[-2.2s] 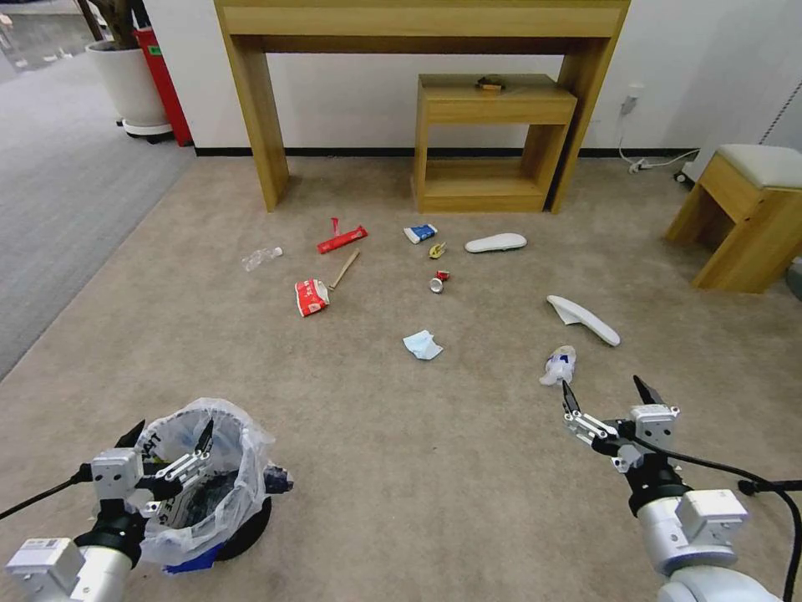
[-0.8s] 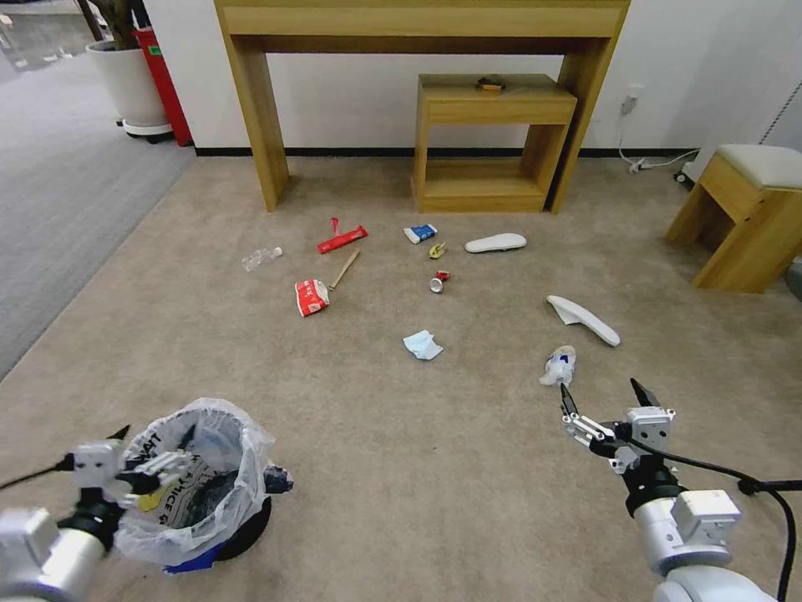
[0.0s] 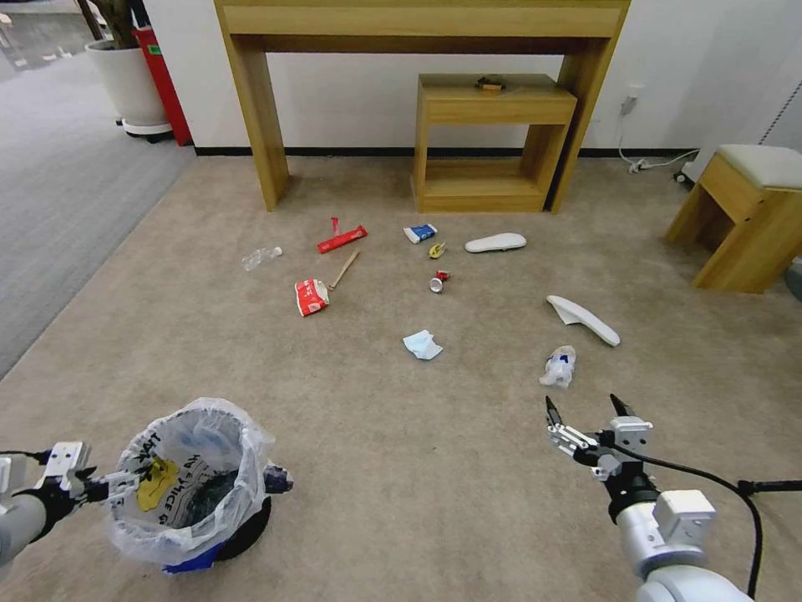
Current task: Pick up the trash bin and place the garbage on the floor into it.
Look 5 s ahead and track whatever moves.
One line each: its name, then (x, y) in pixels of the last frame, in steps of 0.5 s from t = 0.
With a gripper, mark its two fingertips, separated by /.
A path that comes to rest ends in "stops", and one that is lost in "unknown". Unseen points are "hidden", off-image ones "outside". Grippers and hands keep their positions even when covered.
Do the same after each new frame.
trash bin with plastic liner: (197, 485) (196, 485) (195, 485) (206, 480) (232, 454) (252, 475) stops
light blue face mask: (422, 345) (422, 345) (422, 345) (422, 345) (422, 345) (422, 345) (429, 350) (464, 378) (496, 416) (528, 454) (541, 469)
crumpled white and blue plastic packaging: (559, 366) (559, 366) (559, 366) (559, 366) (559, 366) (559, 366) (568, 372) (615, 405) (666, 449) (717, 493) (737, 510)
white slipper: (583, 319) (583, 319) (583, 319) (583, 319) (583, 319) (583, 319) (591, 323) (635, 349) (679, 382) (723, 415) (741, 428)
crushed red paper cup: (311, 297) (311, 297) (311, 297) (311, 297) (311, 297) (311, 297) (316, 301) (341, 322) (359, 351) (377, 380) (385, 391)
robot's left gripper: (93, 474)/(150, 471) (96, 489)/(147, 485) (124, 484)/(142, 483) (149, 462)/(150, 462) (176, 437)/(177, 437) (188, 453)/(188, 453) stops
robot's right gripper: (612, 398)/(547, 400) (601, 399)/(539, 401) (598, 399)/(537, 402) (606, 399)/(544, 398) (612, 384)/(549, 384) (612, 382)/(548, 383) (612, 380)/(548, 382) (612, 381)/(548, 383) (610, 384)/(547, 385) (603, 436)/(550, 432) (584, 478)/(538, 472)

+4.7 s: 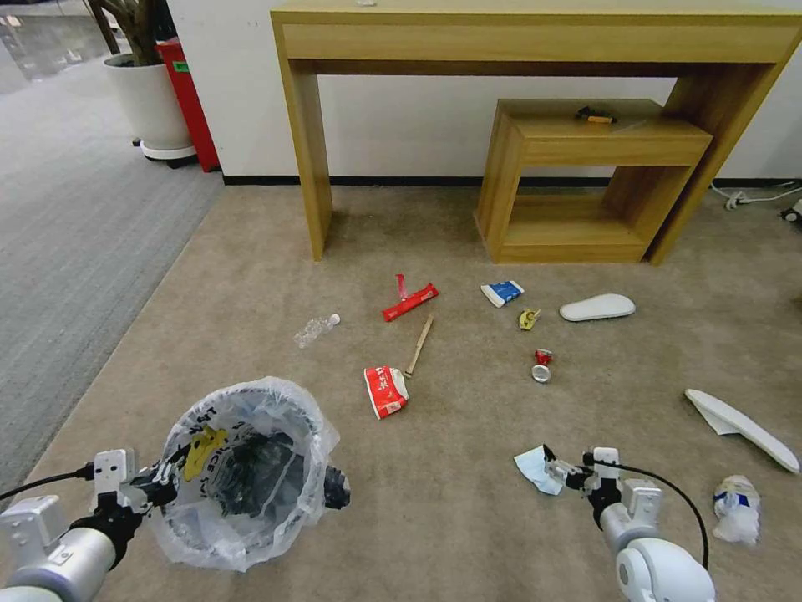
trash bin with plastic liner: (248, 473) (254, 476) (260, 478) (262, 478) (260, 480) (253, 480) (239, 479) (233, 480) (235, 481) (237, 482) (244, 493)
light blue face mask: (541, 469) (541, 469) (541, 469) (542, 467) (543, 424) (452, 348) (295, 384) (237, 446) (248, 474) (258, 503) (262, 513)
crumpled white and blue plastic packaging: (737, 510) (737, 510) (737, 510) (737, 510) (737, 510) (737, 510) hidden hidden hidden (737, 510) (712, 510)
white slipper: (741, 428) (741, 428) (741, 428) (741, 428) (741, 428) (741, 428) (741, 428) (741, 428) (741, 428) (741, 428) (718, 429)
crushed red paper cup: (385, 391) (385, 391) (385, 391) (385, 391) (385, 391) (385, 391) (385, 391) (385, 391) (385, 391) (385, 391) (364, 391)
robot's left gripper: (189, 449)/(190, 449) (188, 455)/(189, 455) (200, 453)/(200, 453) (204, 451)/(204, 451) (204, 451)/(205, 451) (193, 458)/(194, 458) (176, 464)/(177, 464) (170, 465)/(170, 464) (172, 464)/(173, 464) (175, 466)/(176, 466) (180, 470)/(181, 470)
robot's right gripper: (593, 453)/(544, 449) (582, 481)/(538, 473) (561, 470)/(531, 464) (547, 467)/(540, 466) (555, 432)/(555, 432) (485, 316)/(484, 316) (267, 380)/(267, 380) (220, 445)/(210, 456) (251, 390)/(212, 424) (442, 368)/(401, 393) (518, 388)/(475, 406)

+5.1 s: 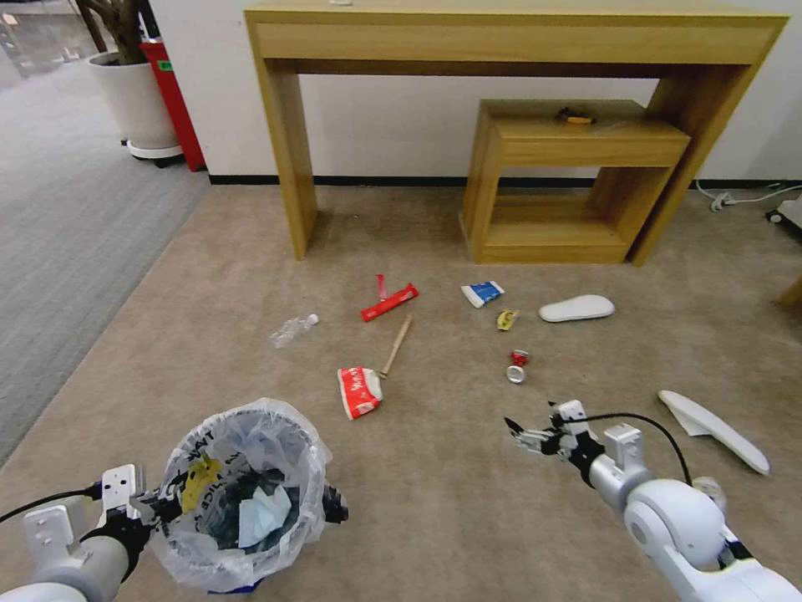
light blue face mask: (263, 515) (266, 520) (273, 522) (277, 522) (278, 522) (278, 519) (277, 516) (276, 512) (277, 509) (279, 506) (276, 513)
crumpled white and blue plastic packaging: (707, 510) (641, 513) (602, 513) (599, 513) (601, 511) (504, 502) (381, 491) (259, 480) (250, 479) (260, 506) (261, 525)
white slipper: (713, 429) (659, 430) (627, 430) stops
crushed red paper cup: (360, 391) (309, 392) (279, 393) stops
robot's left gripper: (182, 474)/(183, 474) (187, 483)/(188, 483) (194, 484)/(195, 484) (199, 482)/(200, 482) (200, 483)/(200, 483) (202, 479)/(202, 479) (198, 474)/(199, 474) (195, 473)/(196, 473) (197, 468)/(197, 468) (195, 470)/(196, 469) (191, 485)/(191, 485)
robot's right gripper: (535, 395)/(491, 411) (591, 440)/(545, 452) (636, 510)/(589, 509) (621, 510)/(583, 504) (610, 506)/(595, 504) (583, 417)/(583, 417) (373, 343)/(373, 343) (224, 464)/(224, 464) (251, 444)/(232, 472) (276, 405)/(234, 457) (390, 352)/(351, 387)

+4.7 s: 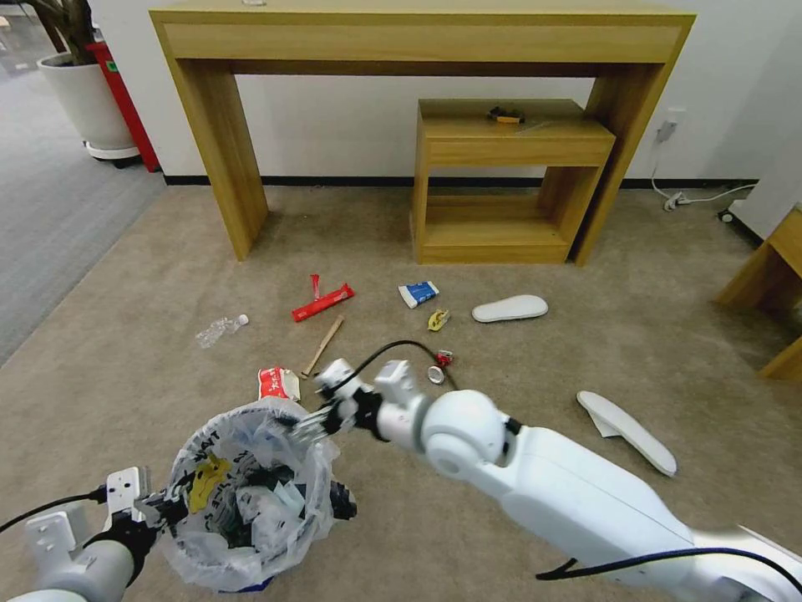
trash bin with plastic liner: (253, 495) (244, 507) (241, 515) (244, 517) (232, 521) (204, 529) (198, 533) (192, 536) (190, 537) (205, 524) (221, 511)
light blue face mask: (279, 505) (274, 519) (273, 528) (277, 530) (266, 534) (240, 541) (235, 546) (230, 551) (228, 551) (242, 536) (256, 520)
crumpled white and blue plastic packaging: (264, 517) (258, 531) (256, 540) (259, 542) (248, 547) (222, 557) (217, 562) (212, 567) (211, 567) (225, 550) (239, 534)
white slipper: (625, 430) (625, 430) (615, 431) (578, 432) (539, 433) (529, 432) (528, 431) (528, 429) (502, 422) (377, 396) (251, 370)
crushed red paper cup: (278, 393) (278, 393) (269, 393) (232, 394) (195, 393) (186, 393) stops
robot's left gripper: (192, 478)/(193, 478) (183, 495)/(184, 495) (183, 499)/(184, 499) (185, 500)/(186, 500) (182, 506)/(183, 506) (126, 526)/(127, 526) (103, 546)/(104, 545) (110, 543)/(111, 543) (119, 538)/(119, 538) (148, 525)/(148, 525) (165, 498)/(166, 498)
robot's right gripper: (319, 374)/(278, 417) (458, 363)/(419, 389) (518, 378)/(476, 398) (544, 390)/(500, 407) (568, 412)/(526, 427) (549, 425)/(512, 442) (532, 430)/(497, 445) (531, 427)/(513, 434) (534, 422)/(533, 422) (539, 359)/(537, 359) (333, 327)/(331, 328)

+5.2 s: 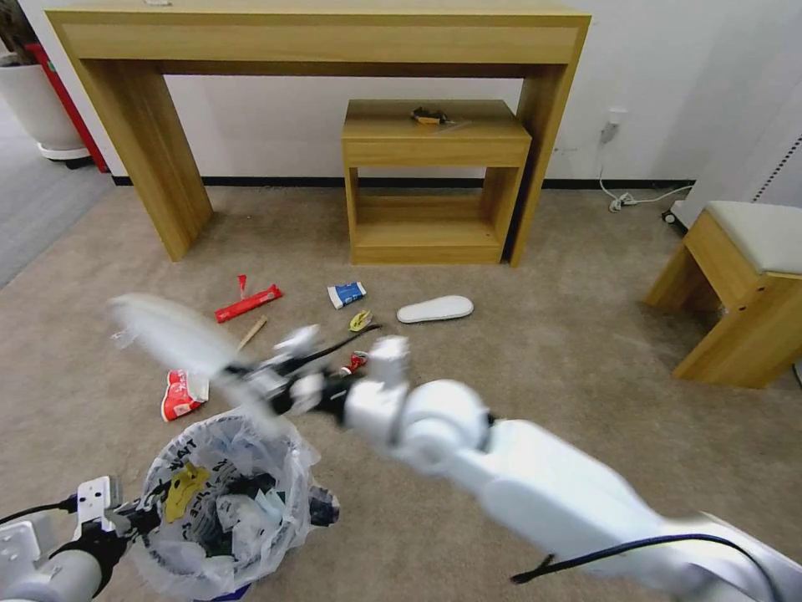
white slipper: (200, 360) (198, 425) (208, 457) (222, 476) (232, 501) (238, 502) stops
crushed red paper cup: (186, 393) (186, 393) (186, 393) (186, 393) (186, 393) (186, 393) (218, 394) (284, 398) (340, 411) (409, 428) (430, 443)
robot's right gripper: (197, 379)/(196, 381) (178, 441)/(174, 446) (230, 419)/(199, 455) (264, 396)/(219, 448) (428, 351)/(382, 376) (452, 349)/(404, 367) (450, 349)/(403, 365) (445, 350)/(398, 366) (445, 352)/(398, 367) (450, 353)/(405, 366) (450, 368)/(406, 380)

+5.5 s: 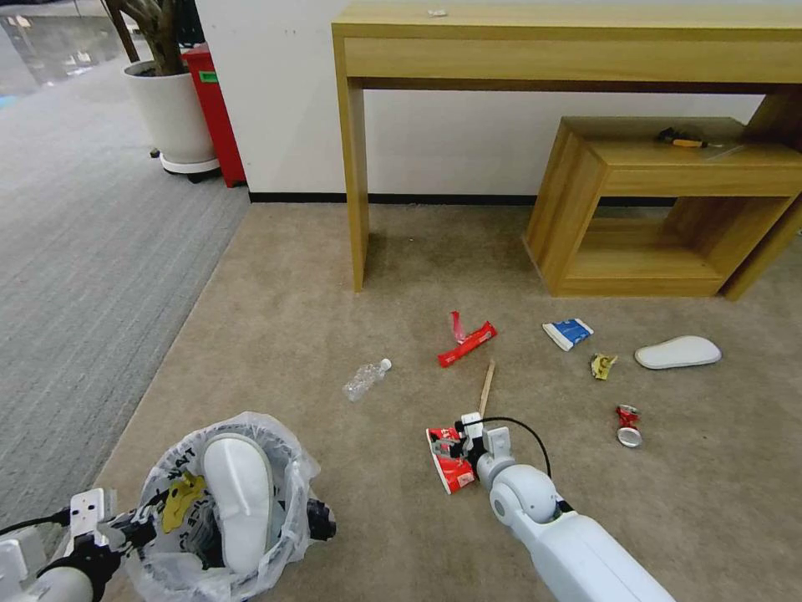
trash bin with plastic liner: (224, 512) (229, 509) (229, 508) (230, 502) (231, 498) (232, 499) (231, 499) (227, 500) (228, 502) (221, 503) (211, 503)
white slipper: (238, 504) (243, 502) (244, 500) (246, 493) (247, 490) (248, 490) (247, 491) (245, 491) (247, 494) (241, 495) (231, 495)
crushed red paper cup: (451, 458) (449, 460) (444, 458) (428, 395) (334, 363) (211, 409) (223, 481) (234, 524) (238, 536) (232, 536) (222, 534)
robot's left gripper: (167, 496)/(168, 496) (169, 493)/(170, 493) (171, 491)/(171, 491) (173, 487)/(174, 487) (176, 476)/(177, 476) (174, 478)/(175, 478) (174, 474)/(175, 474) (169, 481)/(170, 481) (171, 484)/(171, 484) (170, 485)/(170, 485) (145, 486)/(145, 486)
robot's right gripper: (471, 429)/(432, 438) (462, 448)/(432, 452) (455, 444)/(444, 445) (447, 402)/(447, 402) (342, 288)/(342, 288) (217, 422)/(217, 423) (238, 426)/(218, 460) (379, 325)/(335, 352) (506, 365)/(461, 378) (513, 372)/(467, 383) (532, 412)/(489, 413)

